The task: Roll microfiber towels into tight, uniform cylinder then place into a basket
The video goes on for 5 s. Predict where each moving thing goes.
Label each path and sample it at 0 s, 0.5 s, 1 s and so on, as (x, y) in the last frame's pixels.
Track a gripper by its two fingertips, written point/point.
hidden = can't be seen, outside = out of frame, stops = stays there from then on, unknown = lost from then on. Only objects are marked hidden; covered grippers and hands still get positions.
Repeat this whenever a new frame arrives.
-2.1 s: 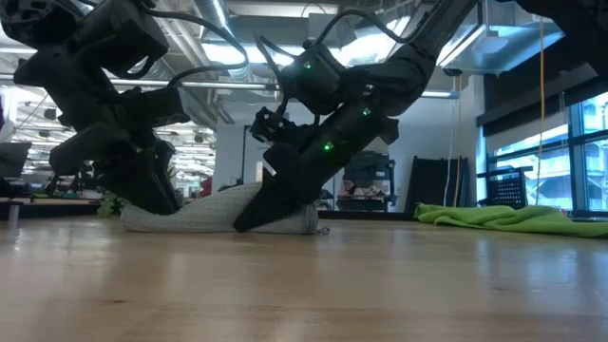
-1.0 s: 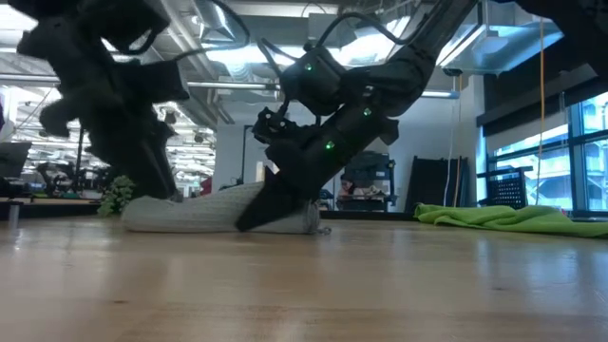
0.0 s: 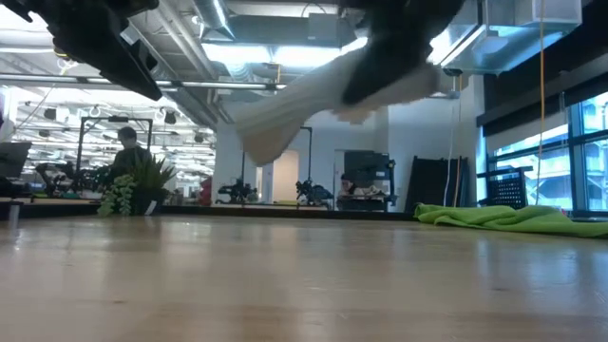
rolled white towel: (333, 96) (470, 72) (537, 71) hidden hidden hidden hidden hidden hidden hidden hidden
robot's right gripper: (351, 100)/(351, 102) (515, 62)/(512, 67) outside outside outside outside outside outside outside outside outside

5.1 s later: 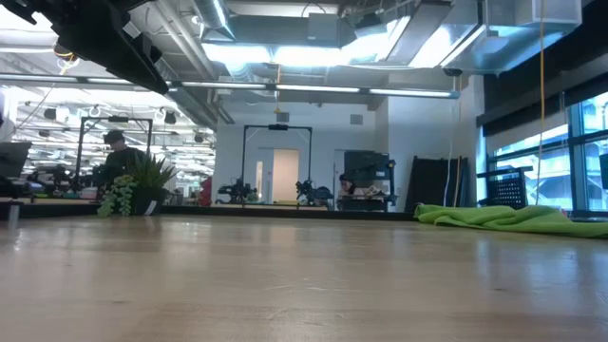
green microfiber towel: (513, 219) (513, 219) (513, 219) (513, 219) (509, 219) (483, 220) (442, 220) (441, 220) (428, 220) (397, 219) (384, 218)
robot's left gripper: (165, 90)/(153, 83) (165, 90)/(153, 83) (165, 90)/(153, 82) (165, 90)/(153, 82) (165, 90)/(153, 83) (163, 92)/(152, 85) (163, 92)/(152, 85) (163, 92)/(152, 85) (163, 93)/(151, 85) (163, 93)/(151, 85) (174, 105)/(161, 101)
robot's right gripper: outside outside (515, 123)/(543, 118) (508, 206)/(539, 202) (515, 232)/(548, 231) (454, 222)/(485, 234) (399, 185)/(422, 202) (437, 202)/(465, 208) (421, 224)/(447, 239) (382, 228)/(405, 247) (355, 156)/(373, 166)

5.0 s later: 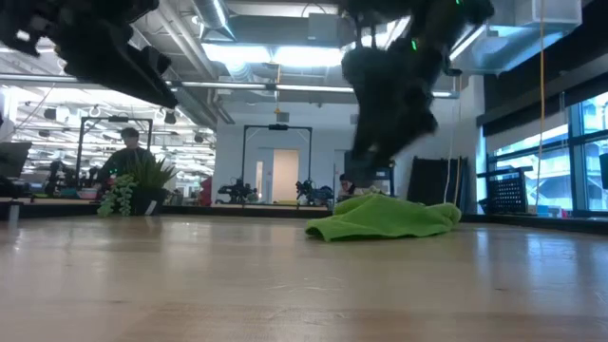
green microfiber towel: (384, 218) (384, 218) (384, 218) (384, 218) (384, 218) (378, 208) (368, 192) (357, 176) (357, 164) (352, 150) (340, 134)
robot's left gripper: (174, 105)/(161, 101) (231, 153)/(217, 160) (296, 185)/(284, 196) (328, 214)/(320, 228) (322, 233)/(317, 241) (298, 230)/(298, 230) (299, 128)/(299, 128) (315, 99)/(315, 99) (333, 65)/(333, 65) (335, 35)/(335, 35) (316, 3)/(316, 3)
robot's right gripper: (355, 156)/(373, 166) (354, 101)/(370, 116) (366, 46)/(380, 71) (367, 46)/(381, 71) (368, 47)/(382, 71) (379, 56)/(388, 77) (361, 104)/(362, 116) (354, 140)/(358, 144) (355, 137)/(365, 138) (362, 128)/(372, 131) (366, 127)/(373, 128)

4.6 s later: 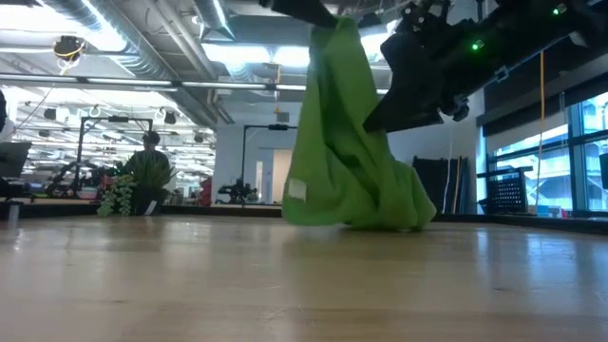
green microfiber towel: (351, 147) (337, 130) (292, 144) (279, 144) (289, 139) (289, 138) (284, 137) stops
robot's left gripper: (333, 26)/(333, 26) outside outside outside outside (293, 2)/(293, 2) (286, 9)/(286, 9) stops
robot's right gripper: (364, 128)/(373, 131) (366, 126)/(373, 128) (357, 116)/(362, 118) (340, 81)/(343, 87) (326, 76)/(326, 83) (291, 66)/(296, 69) (280, 56)/(291, 56) (295, 40)/(307, 41) (294, 55)/(305, 54) (292, 67)/(303, 67) (298, 104)/(309, 106)

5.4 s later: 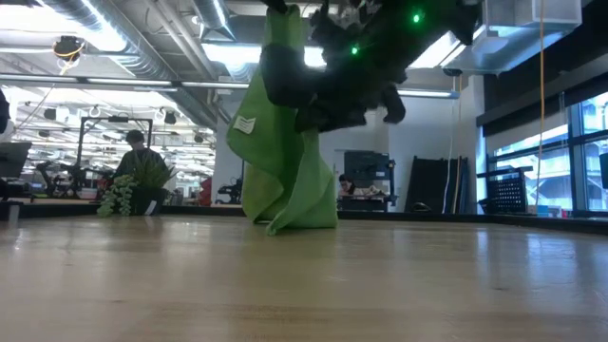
green microfiber towel: (283, 137) (282, 138) (282, 138) (290, 140) (305, 143) (319, 146) (325, 151) (324, 167) (326, 189) (316, 209) (299, 220)
robot's left gripper: (283, 12)/(283, 12) (282, 13)/(282, 13) (282, 13)/(282, 13) (270, 13)/(270, 13) (230, 9)/(230, 9) (240, 59)/(240, 59) (251, 70)/(251, 70) (219, 134)/(219, 134) (166, 196)/(166, 196) (128, 223)/(128, 223) (113, 225)/(113, 225)
robot's right gripper: (295, 131)/(306, 132) (291, 180)/(303, 182) (294, 205)/(300, 206) (336, 161)/(336, 161) (391, 64)/(391, 64) (394, 67)/(394, 67) (377, 67)/(377, 67) (394, 119)/(394, 119) (395, 145)/(395, 145) (386, 200)/(387, 200) (377, 203)/(377, 209)

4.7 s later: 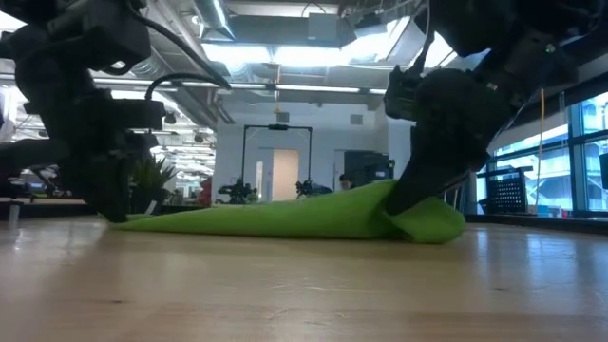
green microfiber towel: (309, 217) (293, 222) (279, 227) (273, 228) (275, 224) (295, 220) (315, 217) (331, 215) stops
robot's left gripper: (124, 223)/(124, 223) (104, 227)/(104, 227) (86, 229)/(86, 229) (79, 220)/(79, 220) (154, 169)/(154, 169) (246, 156)/(246, 156) (296, 133)/(296, 133) (321, 141)/(321, 141) stops
robot's right gripper: (387, 212)/(387, 213) (361, 182)/(361, 191) (348, 123)/(345, 135) (331, 215)/(334, 213) (329, 243)/(333, 238) (326, 228)/(330, 223) (353, 144)/(358, 146) (343, 146)/(348, 145) (335, 138)/(341, 139) (333, 146)/(340, 146) (327, 166)/(333, 165)

